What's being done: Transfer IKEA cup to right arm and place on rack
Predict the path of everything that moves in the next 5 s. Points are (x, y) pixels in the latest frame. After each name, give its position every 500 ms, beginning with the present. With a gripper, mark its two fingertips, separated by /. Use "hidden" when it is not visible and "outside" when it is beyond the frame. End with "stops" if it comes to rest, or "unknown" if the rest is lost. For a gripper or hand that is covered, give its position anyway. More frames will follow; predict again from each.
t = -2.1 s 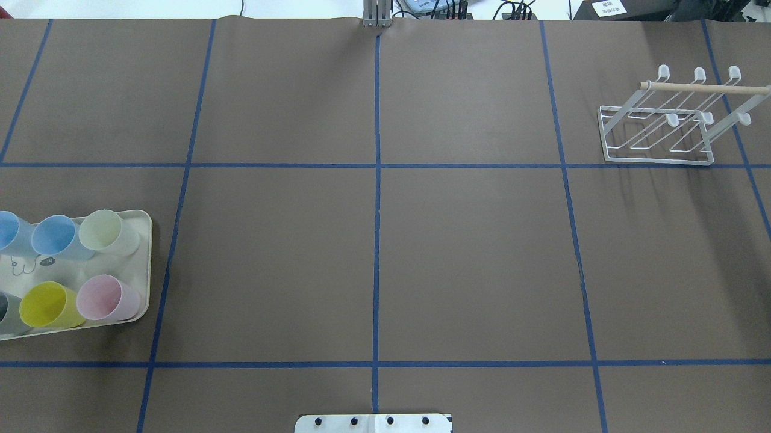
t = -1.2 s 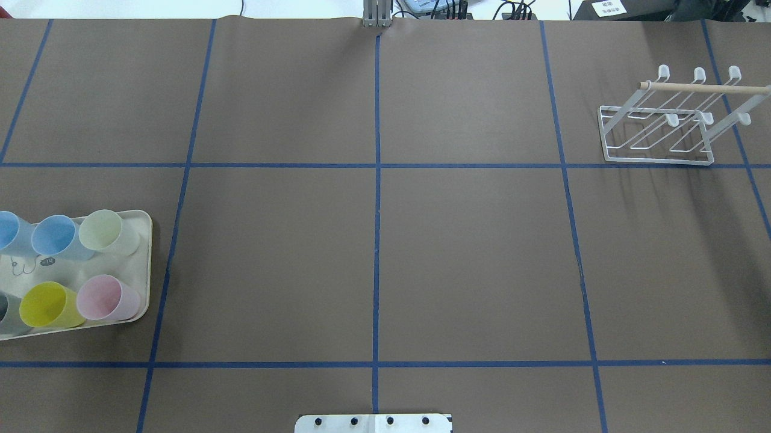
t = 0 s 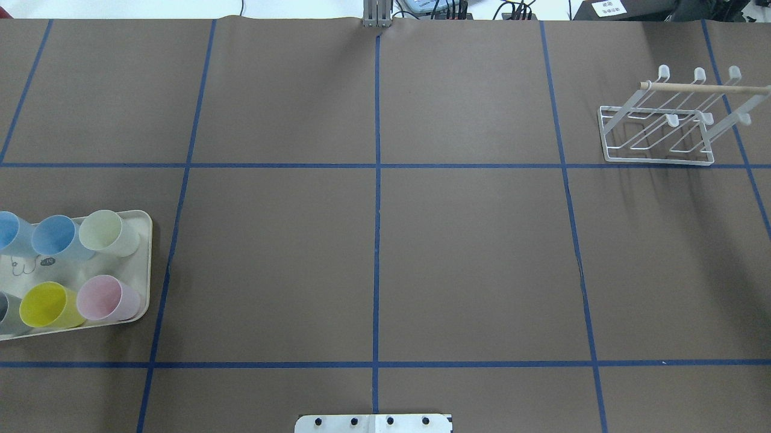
robot's right gripper: outside outside outside outside outside outside outside outside outside outside (747, 67)/outside

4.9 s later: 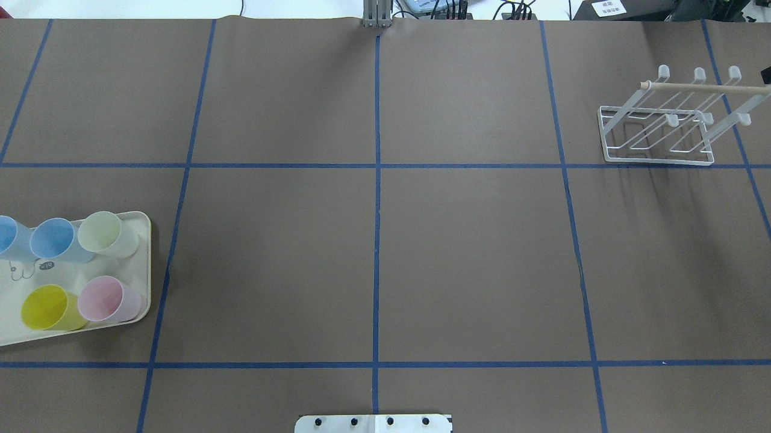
grey cup: hidden hidden (294, 29) (316, 29) (351, 30) (362, 26) (378, 33) (395, 44) (399, 48) (404, 52) (410, 54)
robot's left gripper: outside (97, 46)/(98, 45) (237, 47)/(238, 46) (333, 61)/(333, 59) (350, 61)/(350, 59) (354, 56)/(354, 54) (373, 66)/(373, 64) (390, 74)/(390, 72) (397, 74)/(397, 73) (401, 83)/(401, 82) (401, 84)/(401, 79)
robot's right gripper: (761, 78)/outside (697, 35)/(736, 42) outside/(640, 19) outside/(536, 36) (458, 1)/(465, 56) outside/(433, 59) (419, 9)/(421, 68) (415, 14)/(417, 72) (411, 19)/(413, 77) (411, 19)/(413, 76) (409, 26)/(410, 69)

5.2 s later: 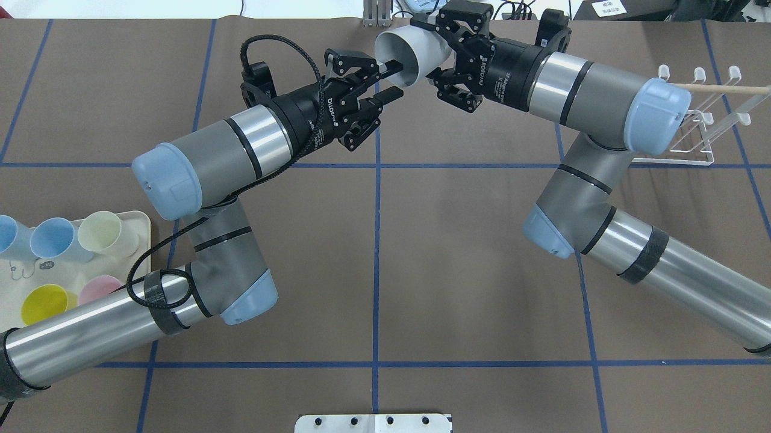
grey cup: (413, 52) (463, 15) (548, 3) (623, 5) (699, 8) (730, 24) (742, 38) (742, 51) (735, 63) (729, 74) (722, 85)
robot's left gripper: (398, 87)/(398, 68) (351, 88)/(349, 34) (236, 76)/(252, 34) (103, 87)/(133, 53) (21, 145)/(68, 126) (0, 161)/(50, 144) outside/(48, 146) outside/(47, 148) outside/(45, 149) outside/(43, 150) outside/(25, 171)
robot's right gripper: (413, 22)/(415, 64) outside/(469, 15) outside outside outside (727, 3)/(766, 2) (736, 17)/outside (728, 38)/(766, 37) (719, 47)/(757, 45) (713, 41)/(764, 36) outside

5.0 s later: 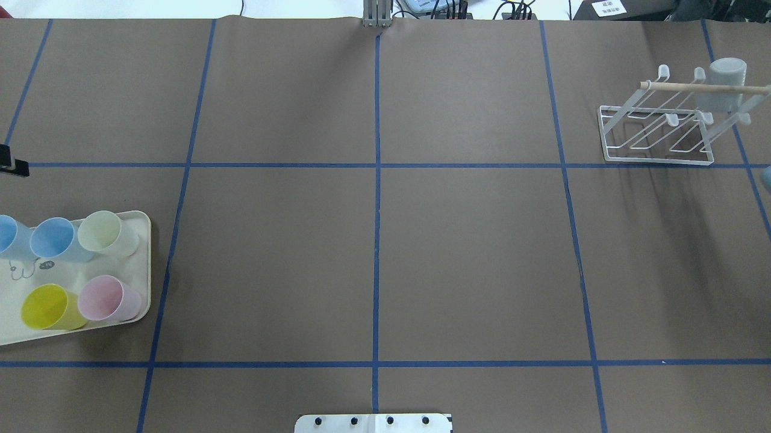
yellow cup: (53, 308) (53, 308) (53, 308) (53, 308) (53, 308) (53, 308) (53, 309) (53, 310) (27, 310) hidden (16, 157)
robot's left gripper: outside/(24, 172) outside outside/(10, 277) outside/(30, 291) outside/(41, 302) outside/(45, 307) (12, 313)/(49, 307) (30, 313)/(32, 313) outside outside outside
robot's right gripper: outside outside outside/(655, 28) (592, 12)/(619, 44) (585, 16)/(613, 48) (581, 21)/(609, 53) (581, 23)/(609, 54) (580, 25)/(607, 55) (576, 28)/(604, 58) (562, 41)/(590, 71) (550, 51)/(577, 81)

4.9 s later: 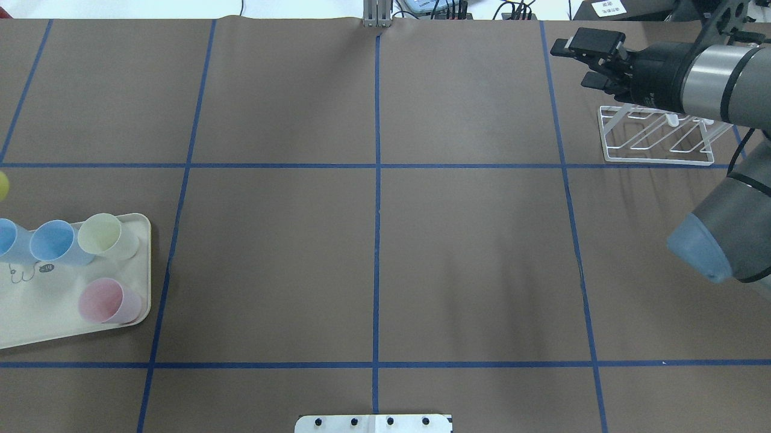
yellow cup: (1, 185) (57, 81) (157, 68) (267, 74) (320, 85) (355, 98) (388, 110) (398, 117) (435, 81) (518, 31) (615, 5)
robot's left gripper: outside (25, 86)/(26, 85) (157, 74)/(158, 72) (274, 102)/(274, 101) (326, 115)/(326, 114) (355, 131)/(354, 130) (382, 142)/(382, 140) (397, 146)/(397, 144) (398, 158)/(391, 129) (375, 171)/(377, 119) (307, 153)/(341, 115)
robot's right gripper: (554, 49)/(582, 78) (519, 47)/(543, 84) (459, 56)/(479, 103) (416, 55)/(427, 113) (404, 71)/(412, 128) (403, 72)/(410, 130) (401, 75)/(409, 132) (399, 79)/(407, 132) (424, 52)/(429, 94) outside/(524, 29) outside

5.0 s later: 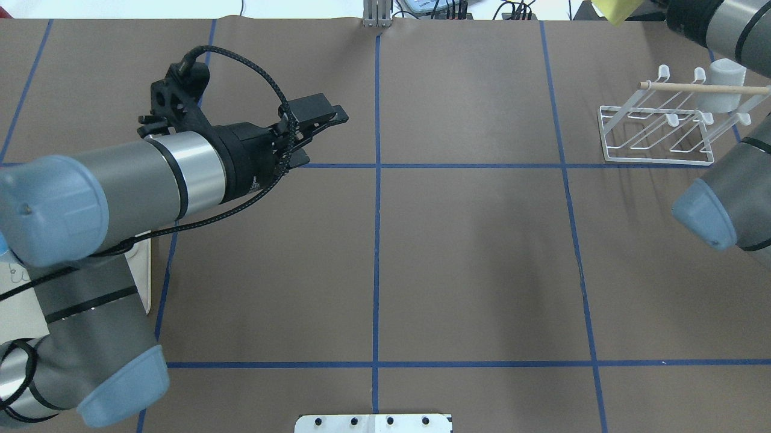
yellow cup: (618, 5) (666, 12) (686, 19) (699, 27) (713, 34) (717, 44) (715, 54) (706, 64) (692, 81) (686, 83) (684, 82)
robot's left gripper: (304, 152)/(339, 114) (211, 136)/(261, 113) (152, 131)/(208, 118) (149, 130)/(205, 118) (150, 132)/(206, 119) (150, 134)/(207, 122) (150, 135)/(206, 123) (148, 137)/(205, 124) (148, 137)/(204, 124) (104, 156)/(162, 147) (33, 232)/(93, 227)
robot's right gripper: outside outside outside (684, 9)/(722, 12) (696, 21)/(734, 23) (698, 32)/(736, 34) (694, 43)/(732, 45) (691, 54)/(730, 55) (690, 50)/(742, 49) outside/(752, 1) outside

